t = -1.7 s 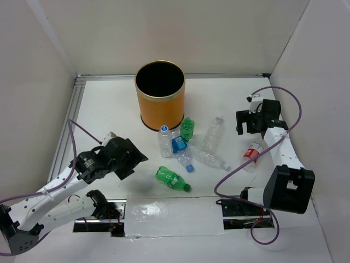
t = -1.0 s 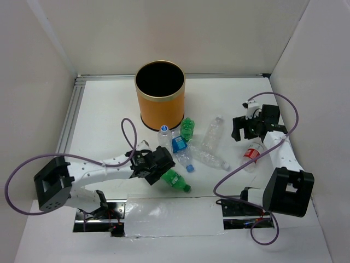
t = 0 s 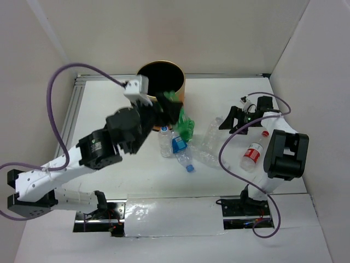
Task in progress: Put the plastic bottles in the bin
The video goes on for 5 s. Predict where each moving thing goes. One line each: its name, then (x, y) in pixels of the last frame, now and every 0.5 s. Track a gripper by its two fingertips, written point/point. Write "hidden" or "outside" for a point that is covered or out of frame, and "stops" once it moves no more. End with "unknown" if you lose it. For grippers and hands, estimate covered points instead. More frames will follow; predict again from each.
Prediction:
clear bottle with white cap: (213, 135) (212, 135) (210, 136) (224, 106) (189, 61) (156, 74) hidden hidden hidden hidden hidden
clear bottle with blue-white cap: (165, 142) (165, 142) (165, 142) (165, 142) (165, 142) (165, 142) (168, 134) (160, 78) (155, 62) (155, 76) (155, 87)
clear bottle with white cap: (208, 157) (208, 157) (208, 157) (208, 157) (208, 157) (208, 157) (208, 157) (209, 158) (209, 149) (209, 136) (199, 113)
robot's left gripper: (166, 101)/(182, 101) (131, 53)/(146, 48) (134, 65)/(154, 61) (135, 121)/(156, 122) (146, 149)/(164, 155) (156, 140)/(174, 146) (163, 133)/(172, 136) (150, 61)/(161, 62) (148, 65)/(166, 65) (158, 97)/(180, 100) (153, 151)/(171, 149)
robot's right gripper: (219, 128)/(229, 132) (217, 129)/(225, 137) (207, 126)/(216, 133) (221, 116)/(226, 120) (188, 47)/(193, 43) (163, 66)/(175, 58) (196, 92)/(208, 85) (210, 144)/(213, 137) (206, 165)/(211, 149) (206, 159)/(209, 152) (206, 118)/(210, 108)

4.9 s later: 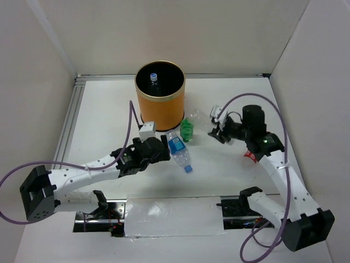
clear bottle with white cap: (209, 125) (166, 73) (150, 79) hidden (146, 88) (146, 88) (146, 88) (146, 88) (146, 88) (146, 88) hidden
clear bottle with blue label: (179, 151) (180, 151) (183, 148) (190, 141) (188, 144) (188, 144) (188, 144) (188, 144) (188, 144) (189, 143) (188, 123)
green plastic bottle: (187, 129) (187, 129) (190, 128) (199, 125) (215, 115) (223, 103) (230, 100) (228, 95) (203, 61) (160, 78) hidden
robot's left gripper: (151, 151)/(169, 150) (160, 151)/(176, 147) (168, 153)/(183, 150) (181, 152)/(181, 152) (174, 151)/(177, 151) (171, 146)/(183, 151) (165, 152)/(178, 157) (181, 137)/(193, 147) (178, 139)/(189, 153) (173, 137)/(183, 151) (176, 145)/(177, 146)
robot's right gripper: (208, 133)/(212, 124) (163, 71)/(167, 62) (157, 80)/(165, 65) (203, 105)/(215, 93) (223, 120)/(237, 113) (219, 106)/(231, 98) (216, 101)/(226, 92) (223, 108)/(229, 103) (186, 59)/(188, 45) (150, 78)/(153, 67) (200, 67)/(204, 59)

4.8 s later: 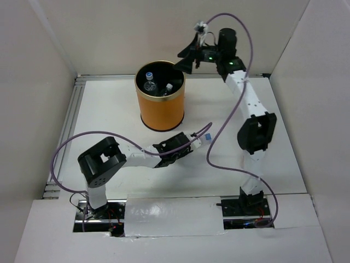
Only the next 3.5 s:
clear bottle with blue label: (191, 142) (182, 88) (166, 62) (155, 74) (160, 82) (162, 84) (161, 85) (160, 87)
clear bottle with red label: hidden hidden (254, 152) (254, 150) (256, 142) (226, 82) (170, 64) (166, 75)
robot's left gripper: (173, 140)/(178, 149) (185, 130)/(186, 131) (155, 82)/(158, 82) (143, 83)/(163, 86) (151, 120)/(171, 126) (141, 157)/(159, 159) (143, 163)/(160, 164) (143, 161)/(161, 163)
robot's right gripper: (172, 67)/(177, 56) (230, 96)/(243, 90) (248, 125)/(263, 126) (252, 138)/(269, 143) (251, 150)/(258, 153) (223, 79)/(228, 75) (159, 70)/(163, 61) (176, 64)/(190, 54)

